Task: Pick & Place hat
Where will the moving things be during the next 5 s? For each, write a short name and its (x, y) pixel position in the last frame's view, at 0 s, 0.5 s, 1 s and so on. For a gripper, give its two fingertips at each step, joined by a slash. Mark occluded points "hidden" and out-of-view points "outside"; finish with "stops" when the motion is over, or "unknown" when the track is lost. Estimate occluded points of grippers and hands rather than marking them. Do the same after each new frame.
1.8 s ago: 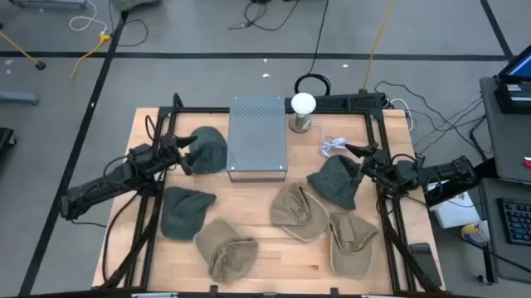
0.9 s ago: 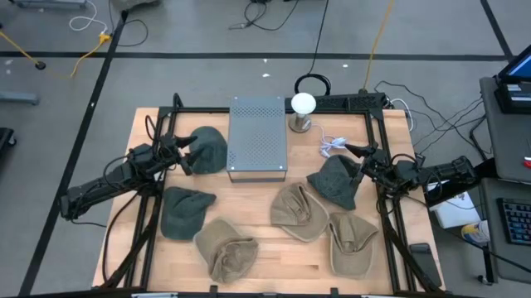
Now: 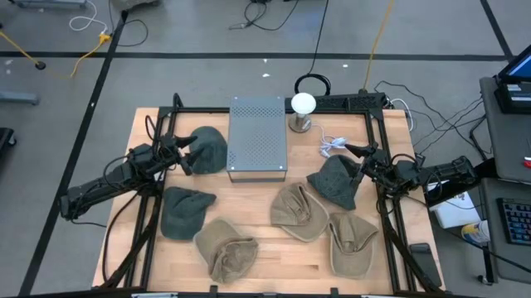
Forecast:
robot's right gripper: (339, 155)/(344, 145) (339, 155)/(344, 145) (339, 155)/(344, 145) (339, 155)/(344, 145) (338, 154)/(344, 143) (339, 148)/(346, 136) (335, 162)/(339, 148) (340, 169)/(343, 154) (342, 180)/(345, 165) (336, 184)/(342, 171) (329, 175)/(338, 165)

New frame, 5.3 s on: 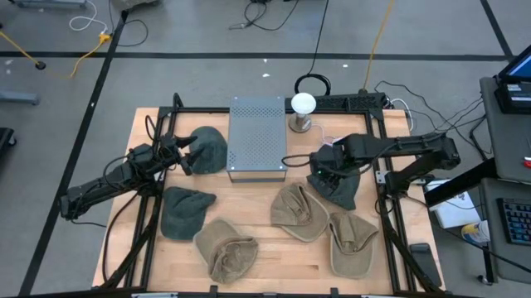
dark green cap: (335, 181) (335, 181) (337, 182) (340, 183) (342, 186) (345, 186) (345, 184) (342, 181) (337, 177) (334, 174) (330, 170)
robot's right gripper: (332, 180)/(341, 169) (324, 187)/(332, 176) (324, 195)/(331, 184) (327, 201)/(334, 190) (333, 203)/(337, 196) (338, 201)/(338, 200) (346, 193)/(346, 193) (351, 181)/(351, 181) (341, 176)/(341, 175) (337, 172)/(337, 171) (333, 167)/(333, 166)

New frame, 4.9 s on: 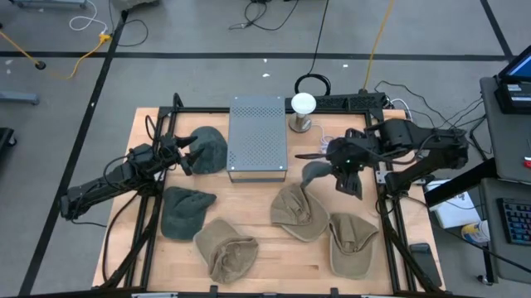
dark green cap: (332, 171) (322, 162) (307, 148) (299, 127) (285, 113) (272, 107) (263, 106) (258, 106) stops
robot's right gripper: (335, 169)/(335, 168) (323, 160)/(323, 160) (304, 147)/(305, 147) (298, 123)/(298, 123) (284, 96)/(284, 96) (273, 87)/(273, 86) (261, 83)/(261, 82) (253, 88)/(253, 87) (250, 94)/(250, 94) (249, 105)/(249, 104) (253, 105)/(253, 105)

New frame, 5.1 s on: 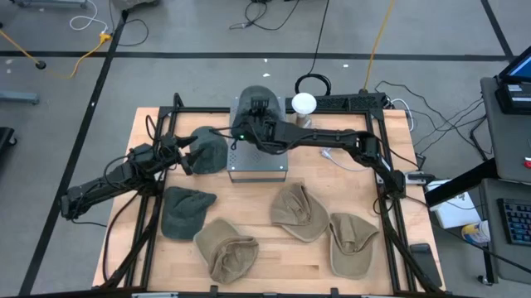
robot's right gripper: (253, 107)/(253, 107) (250, 114)/(250, 110) (250, 116)/(251, 107) (249, 122)/(250, 110) (252, 121)/(254, 109) (260, 130)/(266, 116) (281, 151)/(287, 136) (304, 169)/(312, 156) (315, 186)/(324, 175) (322, 201)/(330, 191) (321, 212)/(328, 202)

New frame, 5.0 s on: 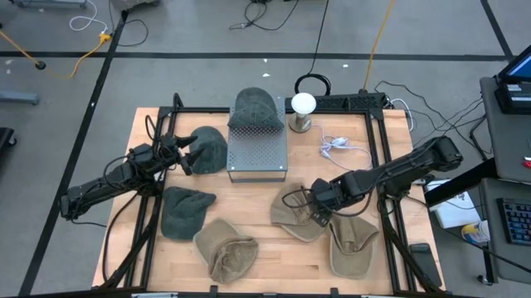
tan cap: (299, 213) (298, 213) (297, 214) (298, 220) (299, 222) (293, 203) (285, 193) (321, 182) (369, 192) (339, 188) (318, 181)
robot's left gripper: (198, 138)/(205, 149) (198, 138)/(205, 149) (198, 138)/(205, 149) (198, 138)/(205, 149) (199, 138)/(204, 147) (201, 140)/(200, 150) (185, 128)/(181, 142) (207, 117)/(201, 134) (237, 117)/(227, 136) (264, 131)/(248, 147) (278, 139)/(258, 154)
robot's right gripper: (321, 212)/(328, 202) (316, 215)/(322, 207) (319, 215)/(320, 212) (320, 213)/(320, 212) (321, 212)/(321, 212) (320, 200)/(320, 199) (311, 193)/(311, 193) (328, 186)/(328, 186) (341, 185)/(340, 185) (316, 187)/(315, 187) (303, 176)/(303, 175)

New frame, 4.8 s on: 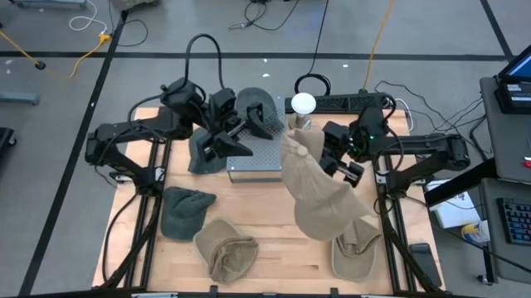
tan cap: (321, 186) (314, 172) (303, 166) (335, 146) (337, 131) (340, 115) (320, 90) (311, 77) (313, 88) (305, 82) (293, 69)
robot's left gripper: (272, 140)/(252, 155) (284, 137)/(265, 151) (279, 150)/(258, 163) (276, 132)/(258, 154) (281, 131)/(264, 153) (283, 129)/(274, 155) (271, 106)/(277, 135) (263, 95)/(271, 117) (266, 106)/(267, 107) (260, 107)/(261, 108) (242, 84)/(243, 85)
robot's right gripper: (306, 180)/(305, 180) (302, 174)/(301, 174) (303, 175)/(302, 175) (323, 170)/(323, 170) (324, 168)/(323, 168) (313, 139)/(313, 138) (302, 104)/(302, 104) (297, 107)/(296, 106) (289, 112)/(289, 110) (305, 124)/(295, 116) (299, 150)/(288, 144)

